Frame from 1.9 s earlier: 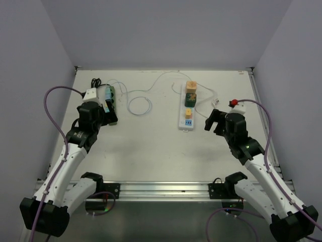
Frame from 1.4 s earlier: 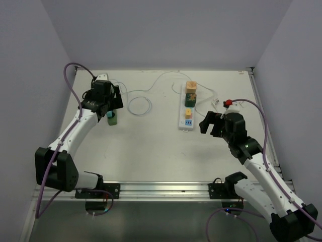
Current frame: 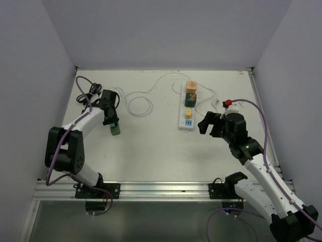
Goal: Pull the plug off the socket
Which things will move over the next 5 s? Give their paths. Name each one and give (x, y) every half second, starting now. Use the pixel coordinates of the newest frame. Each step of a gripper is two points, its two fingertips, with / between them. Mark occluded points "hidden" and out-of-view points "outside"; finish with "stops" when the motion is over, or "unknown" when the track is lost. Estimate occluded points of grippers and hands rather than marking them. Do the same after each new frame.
green power strip: (112, 115) (124, 123) (135, 129) (147, 136) (147, 136) (147, 136) (147, 136) (148, 135) (156, 140) (162, 144) (165, 147)
teal plug: (112, 124) (124, 131) (135, 137) (147, 143) (147, 143) (147, 143) hidden hidden hidden hidden hidden
yellow plug: hidden hidden hidden hidden (145, 134) (145, 134) hidden hidden hidden (163, 143) (166, 145)
robot's left gripper: (110, 123)/(114, 122) (133, 140)/(138, 139) (144, 145)/(158, 142) (135, 133)/(153, 131) (126, 112)/(144, 113) (126, 109)/(142, 111) (111, 102)/(130, 102) (110, 103)/(128, 102) (119, 116)/(135, 115) (135, 125)/(148, 126) (145, 126)/(156, 128)
robot's right gripper: (199, 124)/(215, 125) (199, 124)/(215, 125) (198, 124)/(215, 126) (195, 126)/(211, 126) (178, 137)/(191, 131) (150, 145)/(161, 137) (140, 143)/(151, 136) (145, 142)/(150, 140) (161, 148)/(166, 144) (168, 152)/(171, 149) (170, 153)/(173, 150)

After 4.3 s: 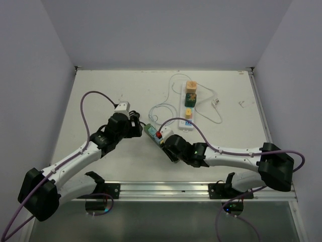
green power strip: (162, 143) (164, 146) (165, 147) (166, 147) (166, 147) (166, 147) (166, 147) stops
yellow plug: (162, 142) (165, 144) (166, 145) (167, 146) (167, 145) (166, 144) (167, 144) (168, 144) (169, 144) hidden (170, 144)
robot's left gripper: (128, 128)/(142, 128) (143, 126)/(154, 128) (152, 127)/(160, 129) (154, 129)/(158, 130) stops
robot's right gripper: (167, 152)/(171, 148) (169, 153)/(173, 150) (170, 154)/(174, 150) (171, 153)/(175, 150) (173, 152)/(176, 149) (170, 154)/(173, 150) (174, 150)/(178, 147) (171, 154)/(174, 150) (174, 150)/(178, 147) (171, 153)/(174, 150) (175, 149)/(179, 146)

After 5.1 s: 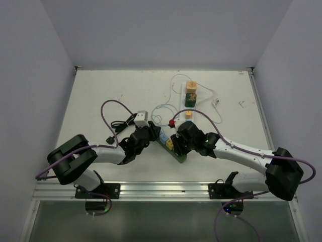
robot's left gripper: (155, 129)/(160, 129) (156, 129)/(161, 129) (156, 129)/(161, 129) (154, 130)/(161, 130) (151, 132)/(161, 133) stops
robot's right gripper: (174, 150)/(178, 147) (170, 151)/(173, 148) (183, 138)/(187, 136) (205, 128)/(210, 129) (214, 116)/(218, 118) (216, 112)/(220, 115) (217, 116)/(223, 122) (213, 115)/(221, 120) (187, 134)/(195, 132) (175, 148)/(184, 141) (167, 151)/(175, 142)

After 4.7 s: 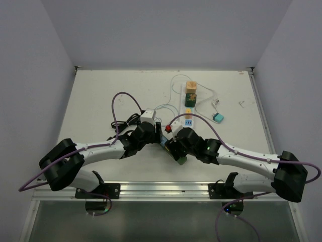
robot's left gripper: (151, 132)/(162, 134) (151, 132)/(162, 134) (151, 132)/(162, 134) (152, 133)/(162, 134) (155, 134)/(164, 136) (157, 134)/(165, 135) (158, 133)/(166, 133) (159, 131)/(166, 131) stops
robot's right gripper: (170, 151)/(179, 143) (165, 149)/(172, 142) (167, 148)/(170, 144) (168, 148)/(171, 145) stops

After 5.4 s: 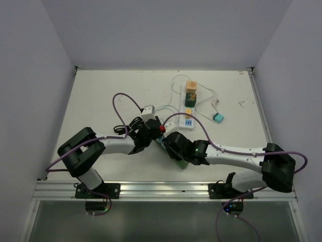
green power strip: (171, 150) (172, 150) (170, 150) (172, 150) (172, 150) (172, 150) (169, 148) (166, 144) (163, 143) stops
robot's left gripper: (158, 129)/(162, 128) (158, 129)/(162, 128) (157, 129)/(161, 128) (158, 128)/(162, 128) (157, 128)/(160, 128) (158, 128)/(162, 127) (141, 129)/(157, 128) (136, 134)/(152, 135) (142, 151)/(157, 154) (139, 144)/(154, 147) (133, 136)/(151, 139)
robot's right gripper: (169, 148)/(173, 145) (171, 147)/(175, 144) (168, 148)/(172, 145) (171, 147)/(175, 144) (168, 147)/(173, 144) (171, 146)/(175, 144) (168, 145)/(172, 143) (168, 141)/(172, 139) (159, 139)/(163, 137) (192, 125)/(196, 125) (210, 117)/(214, 119)

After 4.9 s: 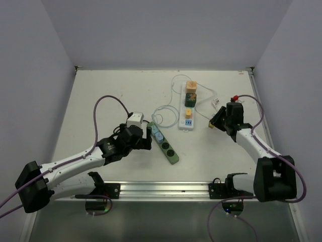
green power strip: (163, 143) (163, 143) (163, 143) (163, 143) (163, 143) (163, 143) (163, 143) (167, 147) (172, 151) (174, 151) (177, 149)
yellow plug: (212, 125) (209, 109) (209, 108) hidden (211, 106) stops
robot's left gripper: (134, 137)/(151, 140) (130, 135)/(147, 137) (130, 135)/(147, 137) (130, 133)/(147, 135) (138, 125)/(153, 127) (140, 126)/(154, 127) (142, 125)/(154, 126) (151, 130)/(159, 132) (157, 132)/(161, 133) (158, 133)/(162, 134) (162, 131)/(166, 132)
robot's right gripper: (211, 120)/(215, 123) (208, 108)/(212, 111) (209, 105)/(216, 110) (198, 115)/(206, 117) (166, 146)/(172, 141) (155, 138)/(163, 133) (156, 137)/(160, 134) (158, 142)/(162, 138) (165, 143)/(168, 140) (165, 144)/(168, 141) (168, 143)/(172, 140)

